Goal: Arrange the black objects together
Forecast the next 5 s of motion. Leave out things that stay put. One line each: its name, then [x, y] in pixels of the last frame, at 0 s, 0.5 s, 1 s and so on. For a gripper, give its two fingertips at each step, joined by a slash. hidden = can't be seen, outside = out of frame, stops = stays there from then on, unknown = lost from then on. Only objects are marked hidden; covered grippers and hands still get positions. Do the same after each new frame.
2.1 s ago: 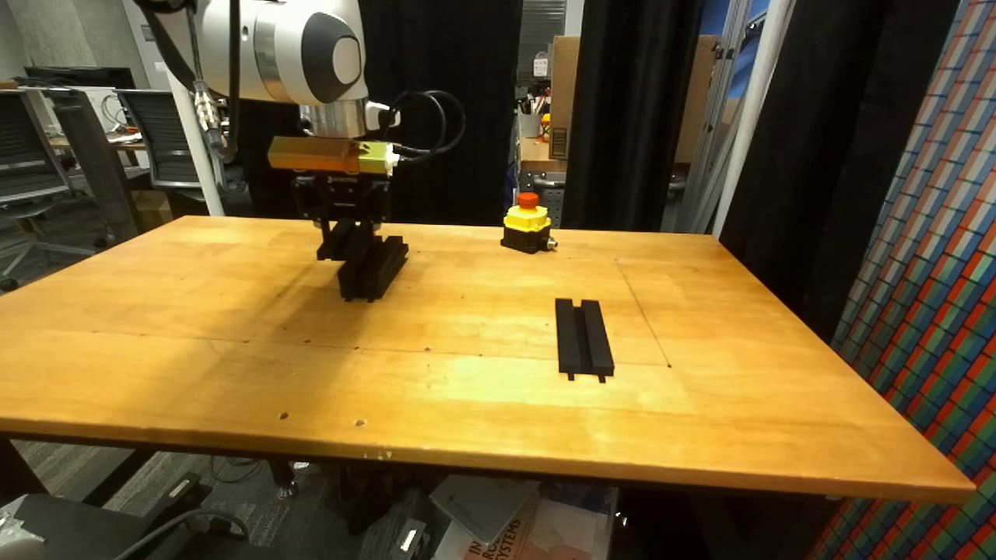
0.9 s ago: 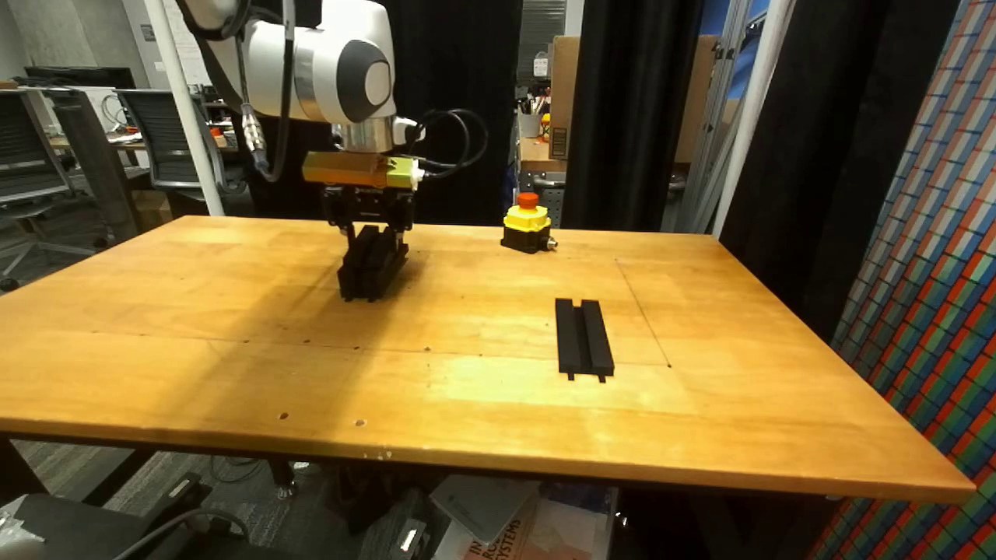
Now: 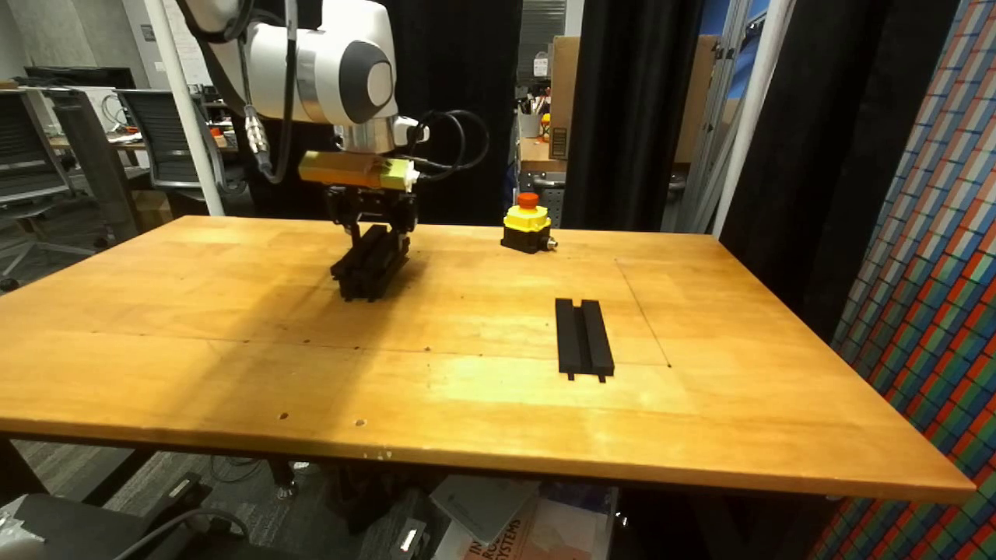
gripper: [398, 251]/[361, 248] [404, 251]/[368, 248] [411, 250]/[364, 247] [409, 243]/[360, 241] [426, 212]/[374, 209] [511, 231]/[451, 227] [574, 271]/[504, 269] [590, 307]/[520, 307] [612, 333]/[544, 334] [627, 345]/[561, 346] [616, 341]/[567, 340]

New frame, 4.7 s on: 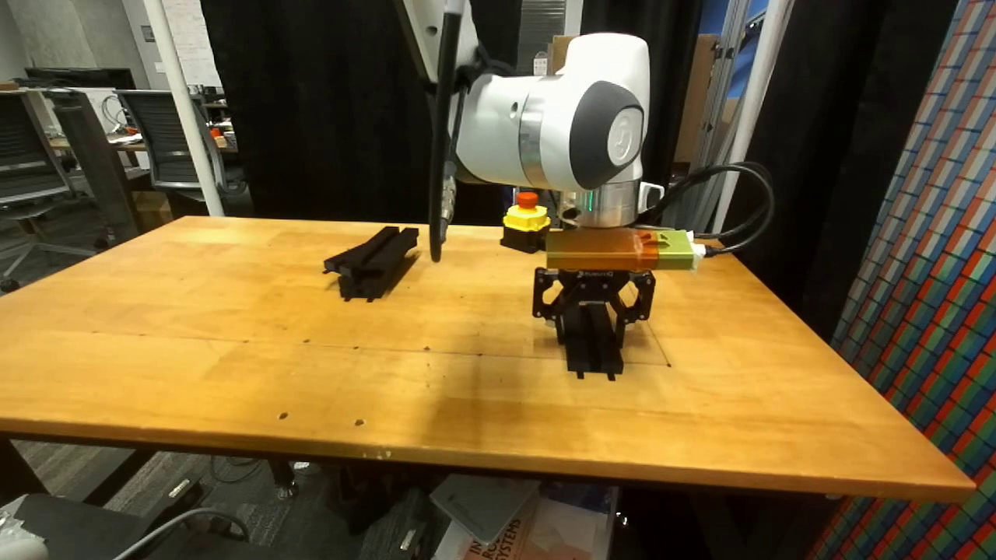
black grooved track piece: [590, 336] [583, 330] [521, 291] [456, 251] [391, 233] [369, 231] [363, 234] [362, 237] stops
gripper: [619, 345]/[563, 344] [610, 341]/[562, 338] [557, 308]/[511, 305] [483, 256]/[440, 255] [418, 236]/[376, 236] [389, 229]/[348, 230] [389, 236]/[350, 237] [391, 239]/[352, 240] [392, 241]/[354, 241] [392, 243]/[355, 244] [399, 239]/[347, 240]

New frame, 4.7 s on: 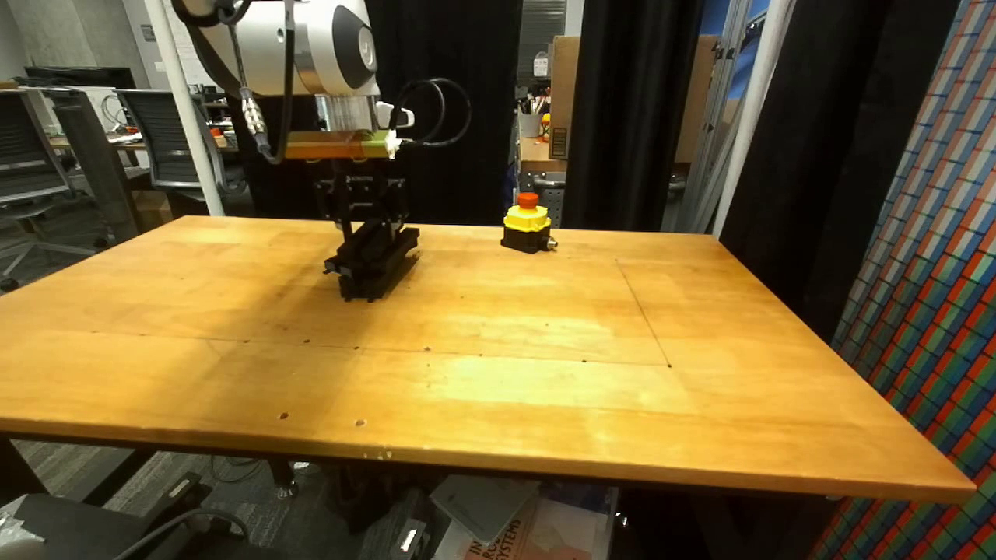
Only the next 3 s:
gripper: [393, 244]/[354, 244] [399, 238]/[347, 240] [399, 239]/[347, 241] [395, 230]/[343, 232] [381, 197]/[324, 200] [360, 176]/[285, 184] [328, 113]/[229, 124]

